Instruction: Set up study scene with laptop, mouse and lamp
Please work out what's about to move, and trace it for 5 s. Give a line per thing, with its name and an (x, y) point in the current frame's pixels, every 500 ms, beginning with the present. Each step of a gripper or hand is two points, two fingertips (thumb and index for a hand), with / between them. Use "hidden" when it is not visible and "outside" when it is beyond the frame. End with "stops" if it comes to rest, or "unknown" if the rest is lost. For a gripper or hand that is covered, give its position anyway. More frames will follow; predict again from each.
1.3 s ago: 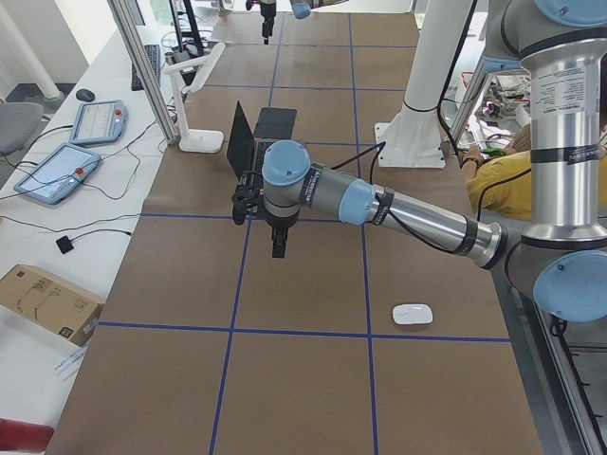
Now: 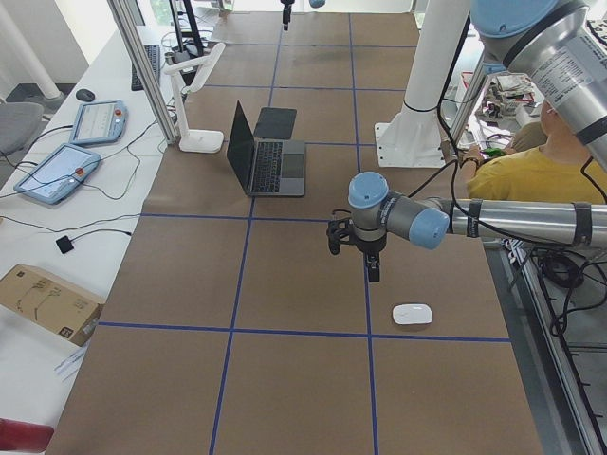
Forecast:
robot's left gripper: (374, 280)/(371, 253) (392, 304)/(389, 276) (397, 319)/(394, 290) (397, 319)/(392, 290) (396, 318)/(391, 289) (395, 304)/(391, 277) (408, 317)/(405, 291) (413, 326)/(410, 300) (415, 330)/(413, 303) (420, 325)/(417, 299) (422, 328)/(419, 303)
robot's right gripper: (286, 32)/(289, 24) (287, 32)/(289, 24) (294, 30)/(295, 22) (300, 27)/(301, 18) stops

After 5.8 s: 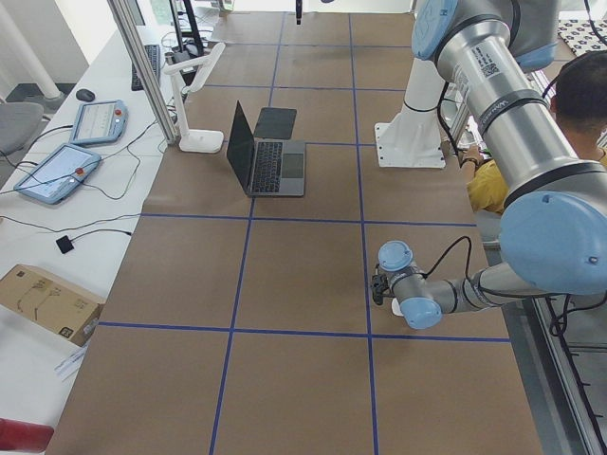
white computer mouse: (411, 307) (406, 276) (395, 245) (359, 207) (331, 176) (303, 145) (278, 117) (265, 116) (270, 125) stops
hand on the right: outside outside outside outside outside outside (514, 145)/(517, 141) (500, 150)/(507, 143) (498, 148)/(506, 143) (499, 150)/(506, 146) (501, 152)/(505, 149)
robot's left gripper: (420, 317)/(419, 299) (420, 289)/(419, 271) (404, 252)/(402, 235) (368, 216)/(366, 200) (334, 172)/(333, 158) (307, 141)/(305, 129) (285, 126)/(284, 115) (271, 125)/(271, 115) (275, 128)/(275, 118) (275, 126)/(276, 113) (272, 123)/(273, 108)

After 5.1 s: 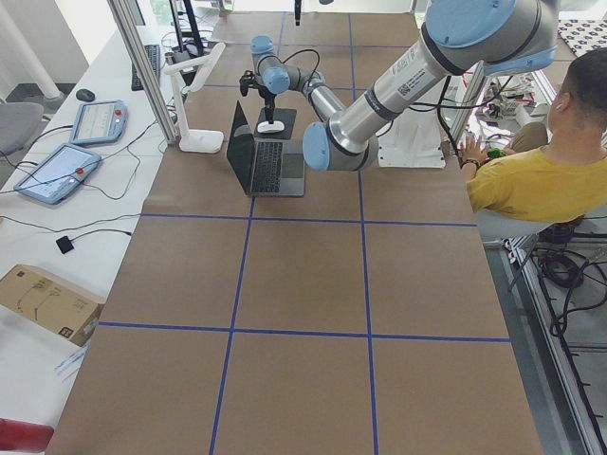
robot's left gripper: (271, 125)/(273, 109) (265, 148)/(270, 131) (251, 190)/(263, 170) (247, 253)/(263, 230) (261, 325)/(273, 293) (270, 334)/(280, 299) (268, 339)/(278, 304) (268, 336)/(278, 302) (268, 334)/(279, 300) stops
robot's right gripper: (298, 27)/(298, 18) (298, 27)/(298, 18) (294, 26)/(294, 17) (292, 26)/(292, 17) (292, 26)/(292, 17) (291, 25)/(291, 16) (290, 12)/(289, 3) (295, 8)/outside stops

